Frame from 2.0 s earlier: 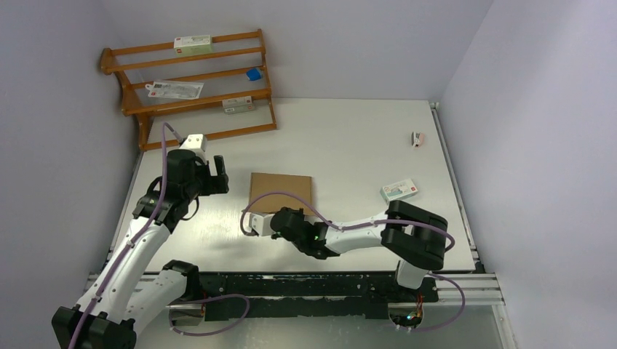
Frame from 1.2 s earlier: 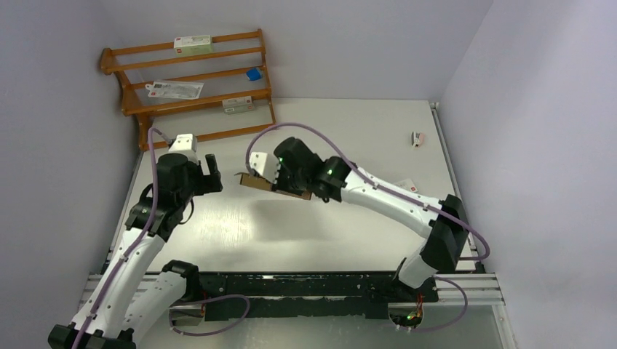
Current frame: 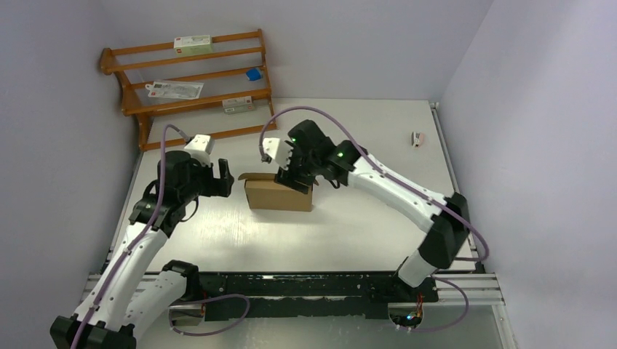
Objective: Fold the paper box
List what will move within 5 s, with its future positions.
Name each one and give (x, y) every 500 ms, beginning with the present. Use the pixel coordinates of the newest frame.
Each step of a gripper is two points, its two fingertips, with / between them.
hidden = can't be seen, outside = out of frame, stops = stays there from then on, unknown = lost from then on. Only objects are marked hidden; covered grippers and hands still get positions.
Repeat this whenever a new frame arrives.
robot's left gripper: (206, 174)/(233, 178) (215, 171)/(239, 177) (224, 174)/(242, 180) (231, 175)/(245, 181) (235, 177)/(247, 182) (239, 176)/(247, 180) (240, 174)/(246, 178) (242, 177)/(246, 179) (245, 181)/(246, 181) stops
robot's right gripper: (291, 186)/(296, 166) (304, 181)/(318, 166) (315, 183)/(326, 176) (313, 183)/(317, 180) stops

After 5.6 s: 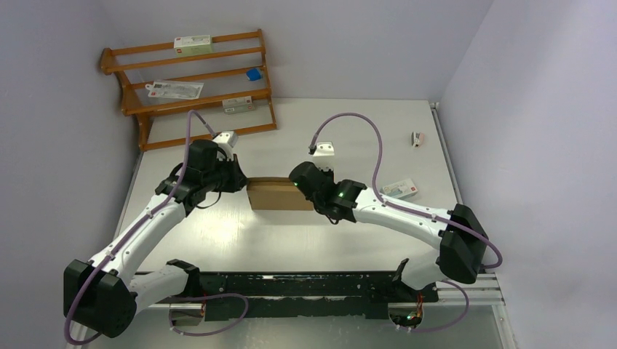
robot's right gripper: (314, 183)/(314, 183) (314, 184)/(314, 184) (313, 187)/(315, 187) (306, 183)/(320, 183) (315, 179)/(327, 177) (316, 184)/(323, 182) (316, 181)/(317, 181) (318, 181)/(318, 181) (319, 180)/(319, 180) (319, 179)/(319, 179) (317, 185)/(317, 185)

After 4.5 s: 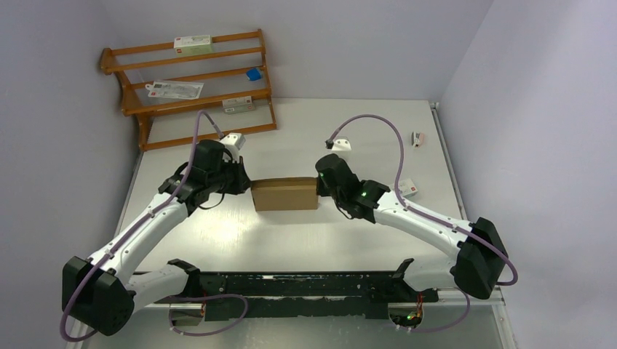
robot's right gripper: (318, 179)/(318, 179) (317, 185)/(317, 185) (307, 186)/(323, 185) (312, 174)/(329, 179) (310, 184)/(320, 188) (309, 184)/(318, 188) (308, 184)/(316, 188) (309, 183)/(317, 186) (313, 182)/(320, 186) (313, 184)/(316, 186) (308, 182)/(316, 187)

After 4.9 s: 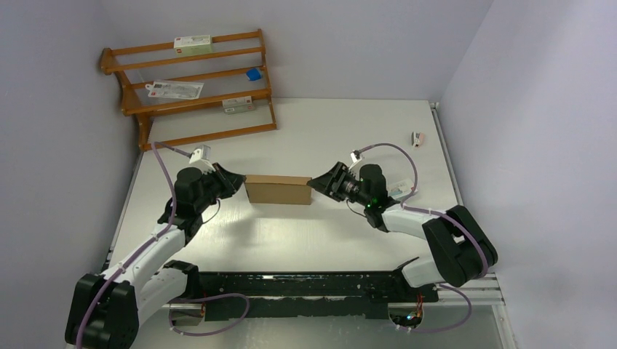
brown cardboard box: (279, 189) (277, 188) (277, 190) (277, 188) (277, 189) (278, 190) (278, 190) (278, 190) (278, 192) hidden (293, 184)
robot's left gripper: (243, 179)/(244, 178) (243, 179)/(244, 179) (240, 186)/(248, 182) (244, 187)/(250, 184) (243, 187)/(247, 184) (242, 185)/(247, 183) (227, 171)/(240, 169) (209, 173)/(228, 173) (205, 175)/(225, 175) (189, 172)/(212, 172) (185, 173)/(209, 172)
robot's right gripper: (308, 182)/(316, 187) (305, 181)/(312, 185) (305, 182)/(310, 184) (306, 181)/(310, 183) (307, 181)/(311, 182) (306, 175)/(322, 171) (286, 182)/(298, 161) (277, 196)/(281, 172) (280, 194)/(280, 184) (288, 183)/(289, 174) (295, 199)/(296, 182)

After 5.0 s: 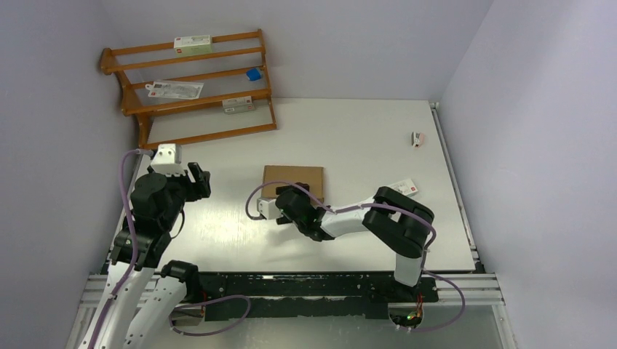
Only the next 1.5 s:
robot's left gripper: (185, 173)/(209, 172) (186, 173)/(210, 172) (180, 173)/(212, 173) (168, 180)/(200, 179)
robot's right gripper: (296, 201)/(297, 183) (292, 217)/(298, 191) (316, 168)/(343, 157) (370, 161)/(402, 167)

